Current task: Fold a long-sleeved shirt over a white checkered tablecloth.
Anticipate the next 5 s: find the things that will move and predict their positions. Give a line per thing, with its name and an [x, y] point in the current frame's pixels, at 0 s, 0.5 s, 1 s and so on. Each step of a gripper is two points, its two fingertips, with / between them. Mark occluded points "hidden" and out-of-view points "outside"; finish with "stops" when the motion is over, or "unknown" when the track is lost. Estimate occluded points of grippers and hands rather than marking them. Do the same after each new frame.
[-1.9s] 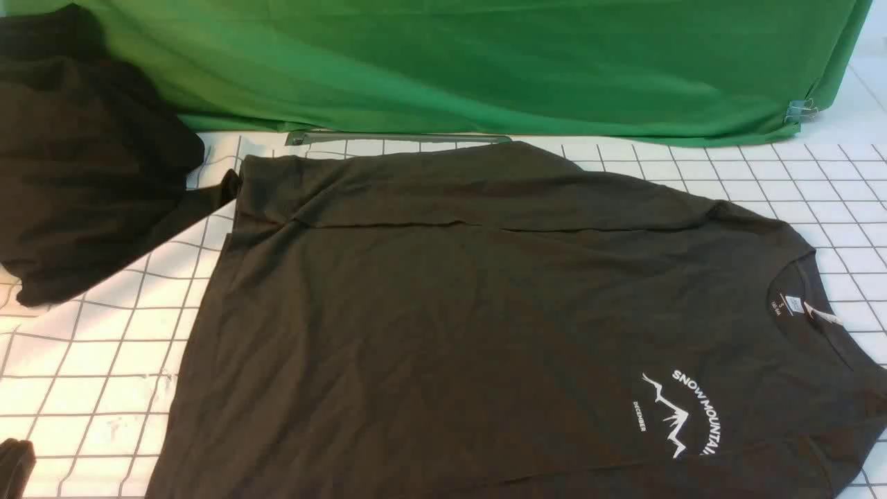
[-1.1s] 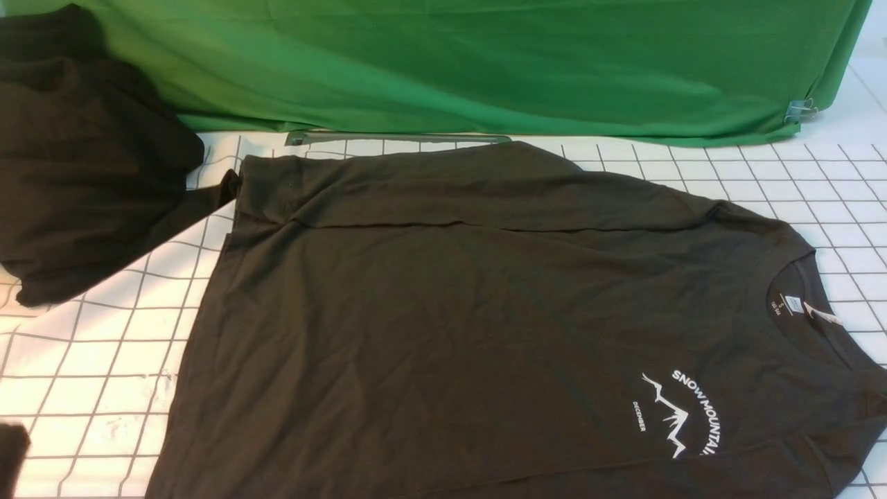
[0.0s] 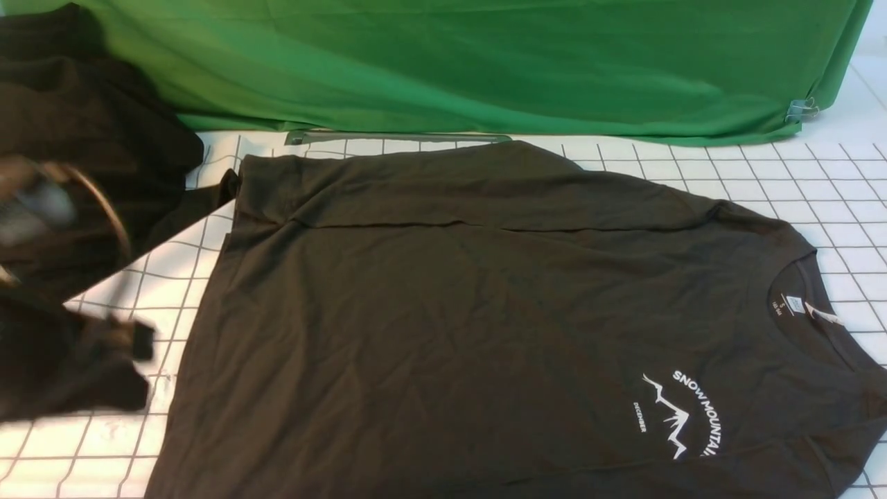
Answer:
robot's left gripper: [130, 384]/[131, 384] outside outside outside [240, 271]/[244, 273] [236, 216]/[239, 217] [243, 235]/[246, 236] [248, 234]/[251, 235] [256, 236]/[259, 236] [250, 245]/[253, 246] [251, 232]/[254, 233]
robot's right gripper: outside outside [817, 350]/[818, 349] [816, 342]/[817, 341] [785, 376]/[787, 375] [756, 391]/[760, 389] outside/[660, 485] [601, 489]/[628, 457] [603, 486]/[618, 469] outside outside

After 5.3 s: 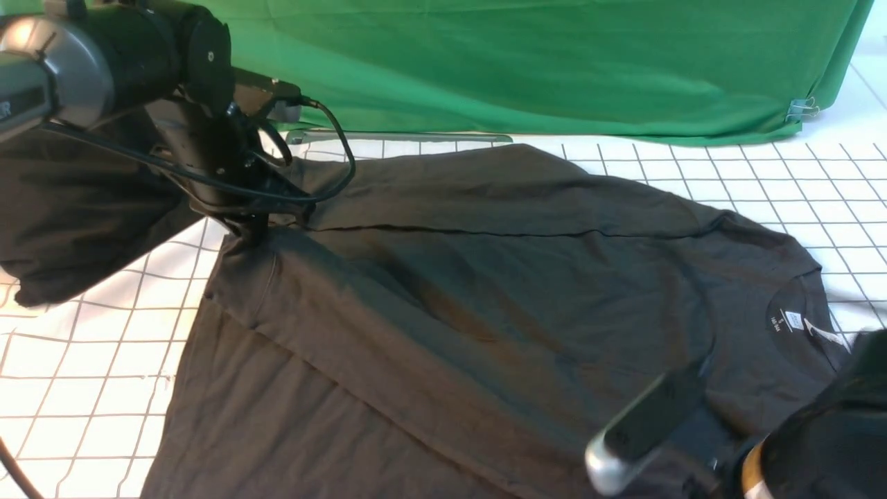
robot's left gripper: [250, 232]/[259, 235] [209, 196]/[267, 201] [245, 196]/[289, 194] [257, 202]/[269, 202] [258, 152]/[262, 152] [252, 162]/[256, 162] [197, 332]/[202, 331] [179, 401]/[213, 397] outside outside outside
robot's right gripper: outside [659, 464]/[683, 441] [649, 451]/[673, 428] [649, 451]/[673, 428] [660, 438]/[684, 414] [814, 339]/[831, 330] [770, 316]/[784, 308] [766, 315]/[783, 307] [763, 318]/[781, 309] [716, 418]/[731, 404] outside

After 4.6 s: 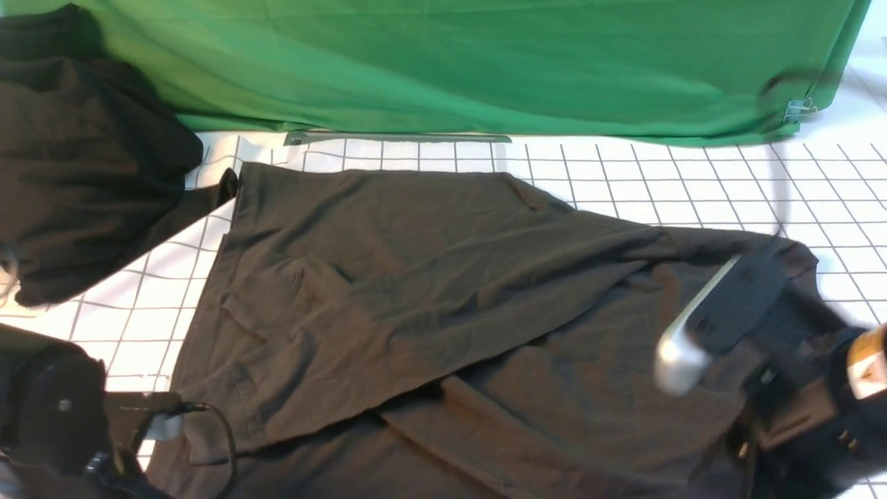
dark long-sleeved shirt: [486, 360] [487, 349] [487, 338] [488, 327] [479, 311] [469, 296] [460, 280] [460, 279] [467, 273] [474, 271] [478, 273]
robot's left gripper: outside outside outside [95, 305]/[101, 305] [187, 179]/[191, 178] [205, 174]/[209, 174] [207, 173]/[211, 174] [210, 170]/[213, 170] [211, 169]/[215, 169] [217, 154]/[226, 154] [186, 132]/[232, 133]
robot's right gripper: [702, 484]/[714, 467] outside outside [669, 344]/[671, 341] [583, 204]/[585, 202] [578, 224]/[608, 201] [756, 294]/[786, 291] [749, 303]/[754, 302] [783, 241]/[783, 241] [767, 232]/[797, 224] [813, 171]/[832, 168]

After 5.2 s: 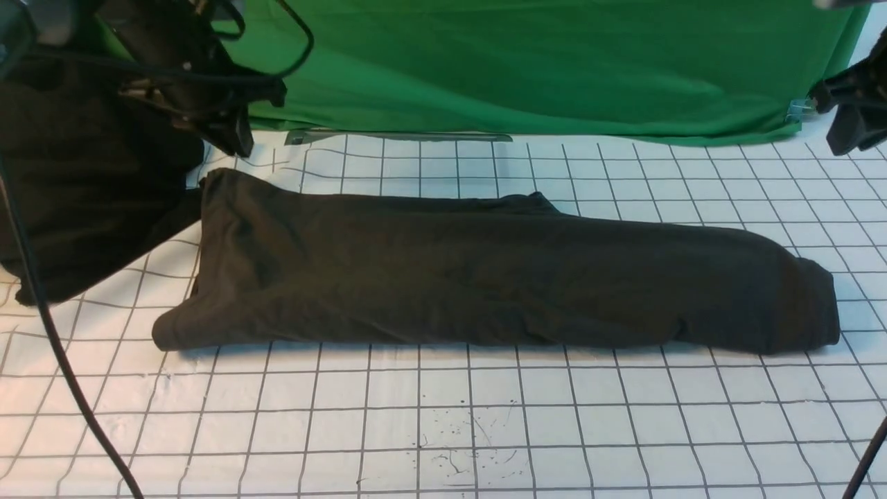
dark long-sleeved shirt: [480, 274] [479, 275] [484, 280] [513, 292] [514, 292] [516, 291] [492, 285] [468, 279] [424, 285] [412, 290] [412, 291]
robot's left gripper: [243, 152]/[249, 152] [258, 294]/[258, 294] [250, 317]/[250, 317] [245, 317]/[245, 317] [231, 265]/[231, 265] [217, 273]/[217, 273] [198, 239]/[198, 239] [211, 230]/[211, 230] [166, 215]/[166, 215] [159, 216]/[160, 216] [225, 223]/[225, 223]
robot's right gripper: [835, 151]/[855, 148] [830, 310]/outside [795, 351]/[830, 351] [871, 351]/outside [838, 284]/outside [825, 331]/[854, 332] [883, 254]/[884, 254] [624, 159]/[625, 158] [379, 192]/[381, 192] [247, 277]/[282, 276] [450, 115]/[455, 114]

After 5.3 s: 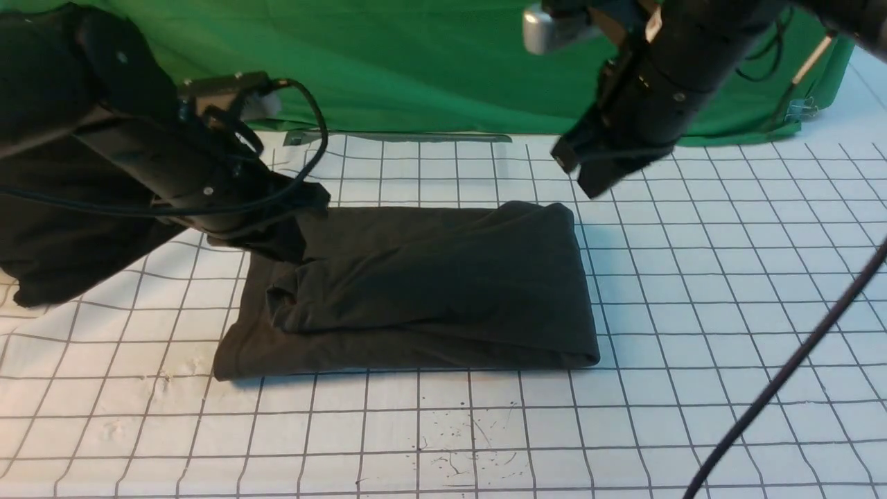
robot's left gripper: [287, 251]/[299, 250] [286, 289]/[324, 288] [296, 277]/[297, 278] [302, 249]/[304, 249] [290, 287]/[324, 291] [313, 269]/[315, 269] [294, 228]/[295, 228] [267, 212]/[294, 221] [394, 208]/[396, 208] [360, 322]/[360, 322] [349, 282]/[349, 282]
robot's right gripper: [588, 190]/[589, 189] [636, 198]/[637, 198] [634, 195]/[635, 195] [634, 194]/[634, 193] [632, 192]/[634, 191] [630, 190]/[632, 189] [629, 189]/[632, 188] [633, 202]/[638, 200] [583, 218]/[583, 218] [572, 346]/[572, 346] [546, 288]/[546, 288]

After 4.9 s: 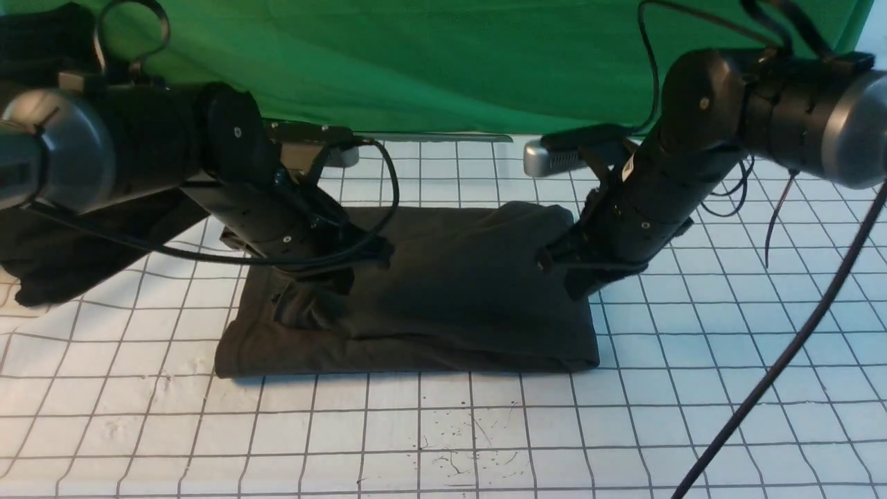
robot's left gripper: [348, 287]/[348, 287] [315, 348]/[315, 348] [299, 295]/[299, 295] [310, 306]/[310, 306] [280, 330]/[280, 330] [113, 206]/[113, 206] outside outside outside outside [11, 457]/[12, 457]
robot's right gripper: [573, 297]/[573, 297] [546, 349]/[546, 349] [569, 189]/[569, 189] [543, 231]/[543, 231] [548, 222]/[548, 222] outside outside outside outside outside outside

